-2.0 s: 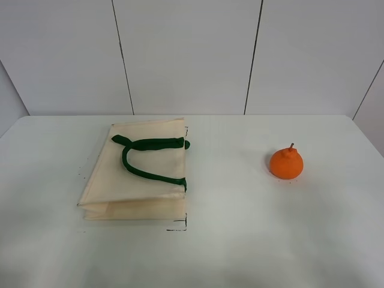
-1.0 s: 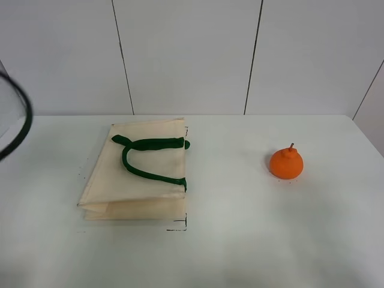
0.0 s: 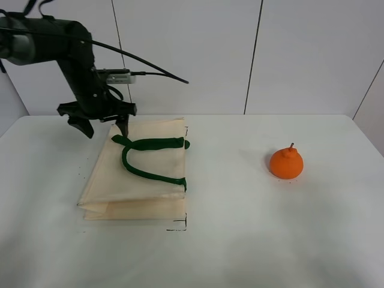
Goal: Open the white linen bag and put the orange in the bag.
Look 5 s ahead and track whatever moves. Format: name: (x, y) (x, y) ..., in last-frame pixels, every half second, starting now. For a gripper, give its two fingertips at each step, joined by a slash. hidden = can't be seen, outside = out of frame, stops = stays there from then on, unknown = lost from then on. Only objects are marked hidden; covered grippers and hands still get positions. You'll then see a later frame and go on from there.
white linen bag with green handles: (137, 170) (137, 170) (137, 170) (137, 170) (136, 163) (135, 149) stops
left gripper: (91, 138)/(125, 137) (111, 157)/(143, 157) (119, 169)/(149, 169) (123, 159)/(132, 158) (109, 93)/(114, 93) (98, 42)/(102, 43) (97, 33)/(101, 34) stops
right gripper: outside outside outside outside outside (352, 176)/(383, 179) (305, 147)/(344, 146) (282, 155)/(317, 152) (276, 157)/(310, 153) (272, 165)/(304, 161) (278, 164)/(299, 158)

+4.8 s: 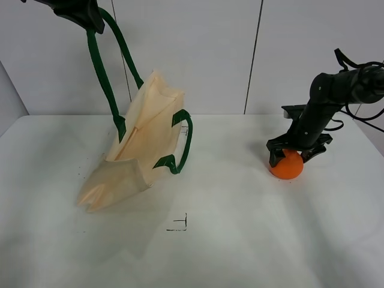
orange with stem: (286, 163) (286, 159) (237, 148) (187, 136) (147, 133) (137, 158) (134, 161) stops
right gripper: (272, 167)/(303, 163) (284, 159)/(292, 152) (234, 147)/(242, 140) (184, 135)/(191, 128) (144, 132)/(150, 124) (135, 141)/(163, 133) (173, 128)/(207, 120) (235, 112)/(268, 108) (272, 108)/(306, 108) (293, 126)/(332, 125) (350, 194)/(383, 193)

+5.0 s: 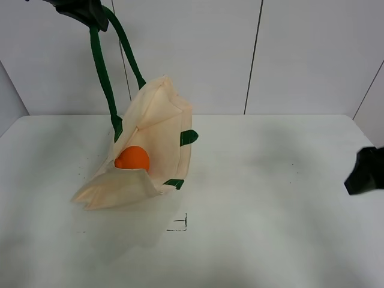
white linen bag with green handles: (140, 148) (140, 148) (140, 148) (143, 162) (144, 167) stops
left gripper: (101, 31)/(106, 31) (101, 31)/(106, 31) (101, 31)/(106, 32) (123, 96)/(127, 96) (114, 120)/(133, 121) (90, 127)/(124, 129) (53, 130)/(89, 129) outside outside outside outside

